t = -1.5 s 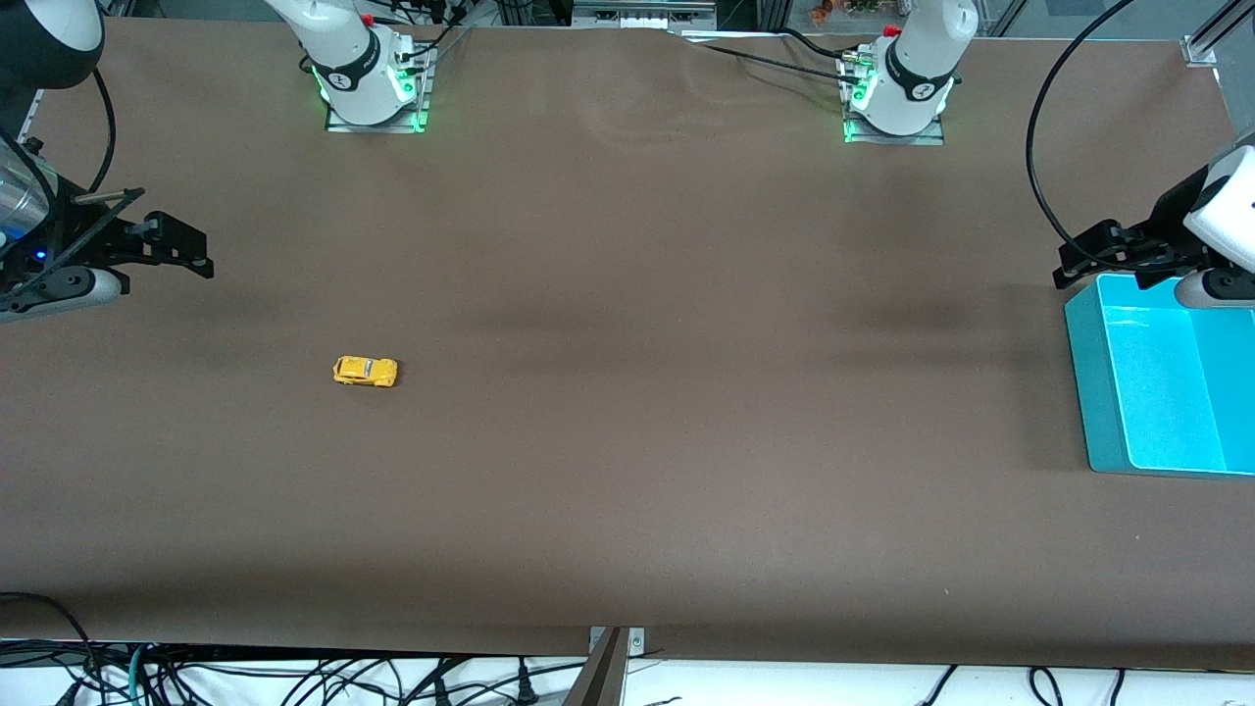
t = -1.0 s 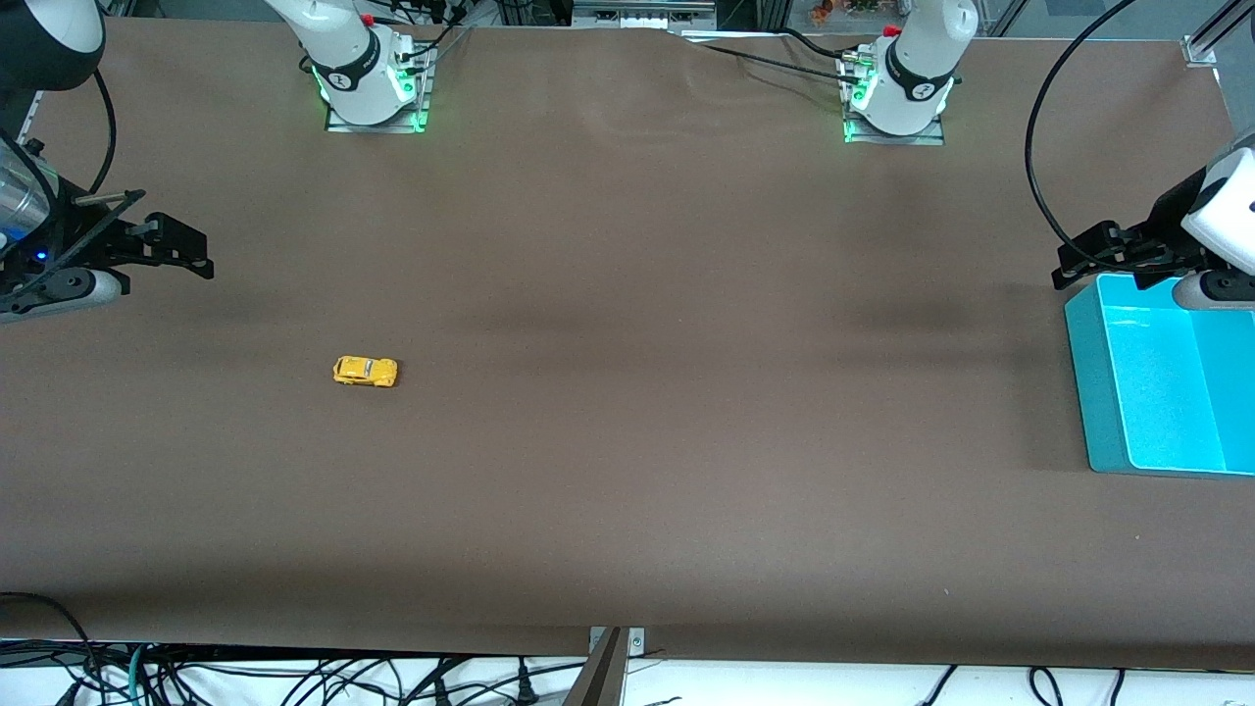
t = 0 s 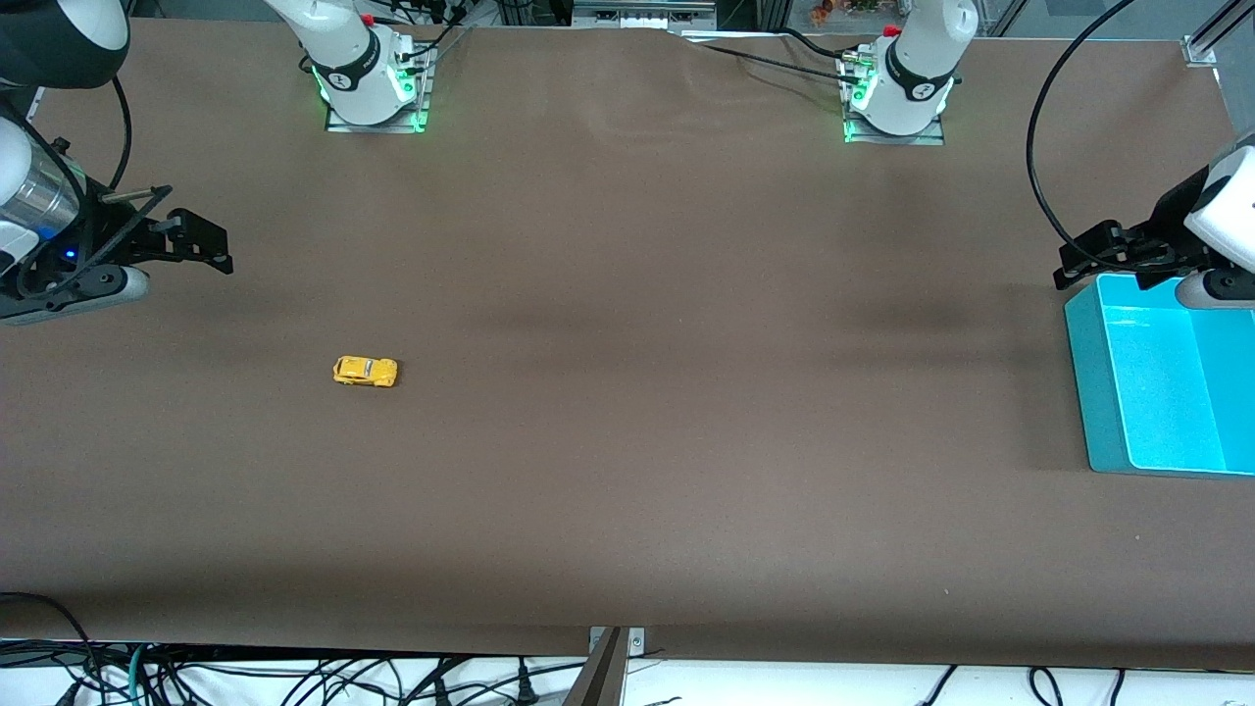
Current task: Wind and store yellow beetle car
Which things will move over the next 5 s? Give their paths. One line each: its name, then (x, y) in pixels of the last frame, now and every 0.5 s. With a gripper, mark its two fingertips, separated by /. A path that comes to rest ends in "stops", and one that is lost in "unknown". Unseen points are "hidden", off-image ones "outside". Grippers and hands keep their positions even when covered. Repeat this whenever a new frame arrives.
robot's right gripper: (152, 284)/(227, 267) (152, 283)/(228, 267) (162, 283)/(236, 266) (162, 283)/(236, 266) (162, 283)/(236, 266) (192, 283)/(261, 261) (279, 336)/(321, 290) (341, 373)/(355, 322) (352, 389)/(359, 341) (356, 380)/(360, 357) (357, 379)/(359, 358)

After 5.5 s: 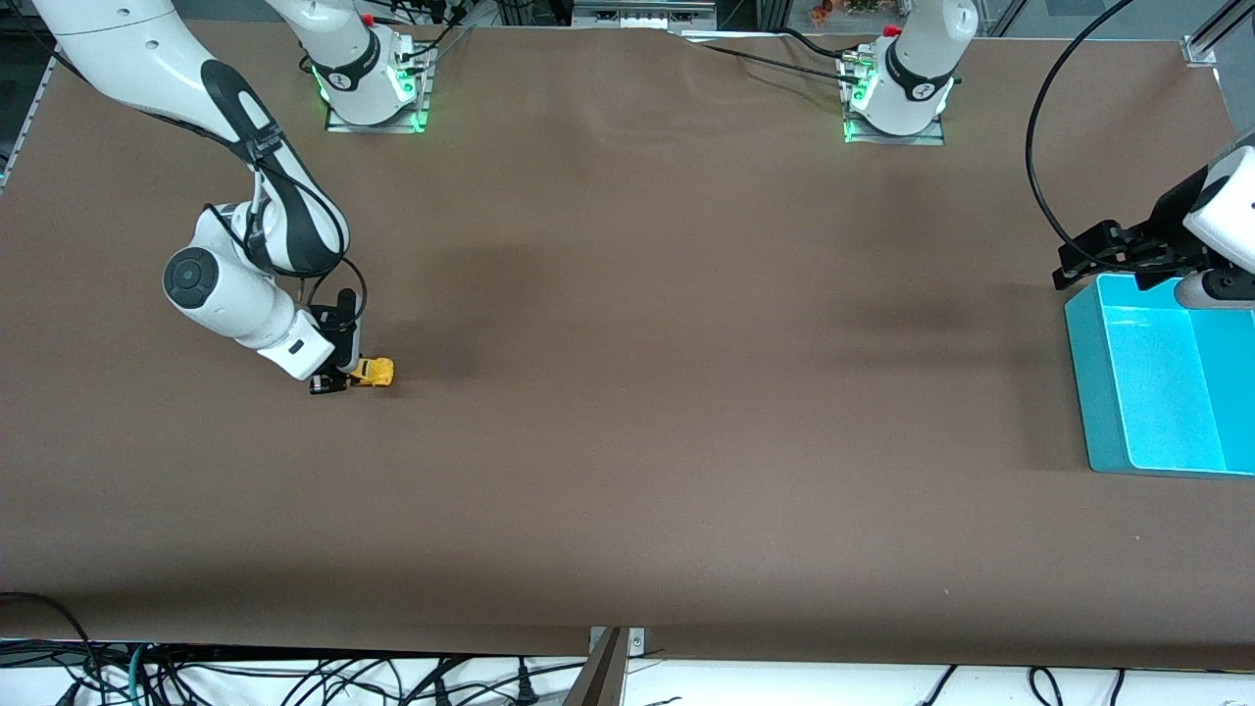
yellow beetle toy car: (361, 371) (345, 372) (309, 373) (344, 371) (381, 370) (466, 369) (649, 364) (787, 361) (832, 359) stops
robot's left gripper: (1059, 281)/(1134, 282) (1058, 280)/(1133, 282) (1058, 280)/(1133, 282) (1057, 280)/(1132, 282) (1056, 280)/(1131, 282) (1056, 280)/(1132, 282) (1059, 282)/(1134, 283) (1049, 283)/(1125, 285) (1007, 296)/(1079, 306) (908, 275)/(961, 312) (861, 283)/(888, 332)
robot's right gripper: (354, 380)/(355, 359) (336, 381)/(338, 359) (300, 381)/(301, 360) (265, 381)/(266, 360) (261, 394)/(264, 354) (257, 411)/(262, 362) (235, 395)/(246, 340) (175, 370)/(213, 311) (148, 328)/(216, 286) (170, 281)/(245, 264) (171, 271)/(244, 258)

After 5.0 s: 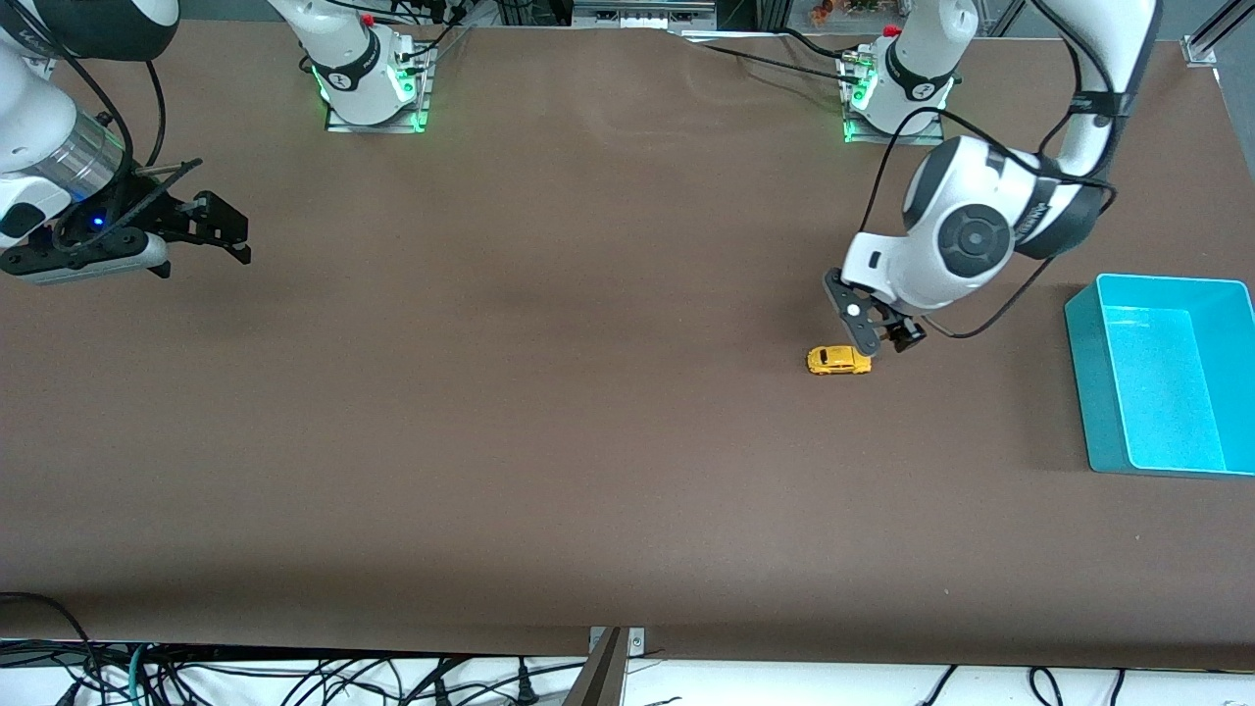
yellow beetle toy car: (839, 359) (839, 359) (839, 359) (839, 359) (843, 358) (859, 354) (927, 342) (1031, 327) (1134, 311) (1164, 324) (1152, 352)
robot's left gripper: (859, 284)/(884, 333) (838, 303)/(851, 352) (823, 319)/(831, 366) (820, 323)/(826, 368) (827, 344)/(830, 364) (841, 343)/(844, 364) (910, 330)/(914, 352) (1086, 311)/(1088, 335) (1162, 290)/(1165, 312) (1163, 320)/(1166, 342) (1134, 349)/(1137, 370)

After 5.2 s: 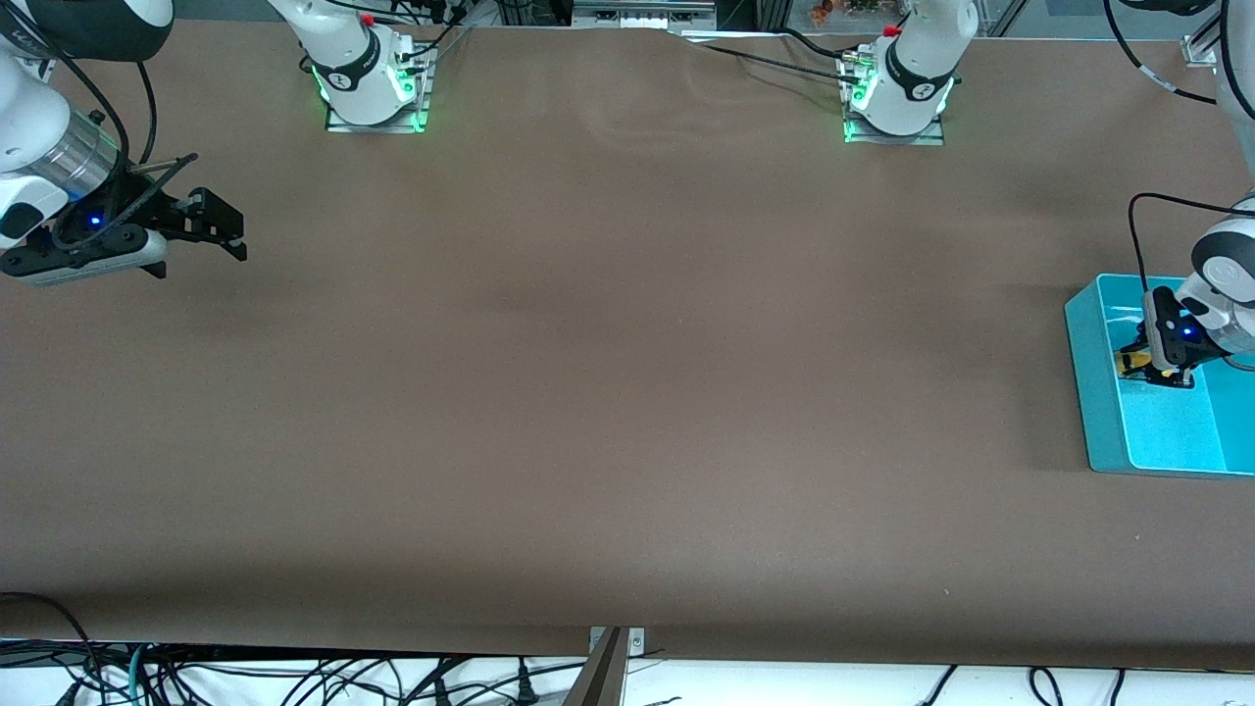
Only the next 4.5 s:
robot's left gripper: (1126, 354)/(1130, 374) (1123, 355)/(1129, 388) (1140, 345)/(1155, 398) (1088, 326)/(1126, 379) (999, 324)/(1055, 362) (951, 314)/(1017, 317) (1017, 312)/(1083, 302) (1052, 285)/(1125, 288) (1033, 268)/(1108, 274) (1019, 263)/(1094, 269)

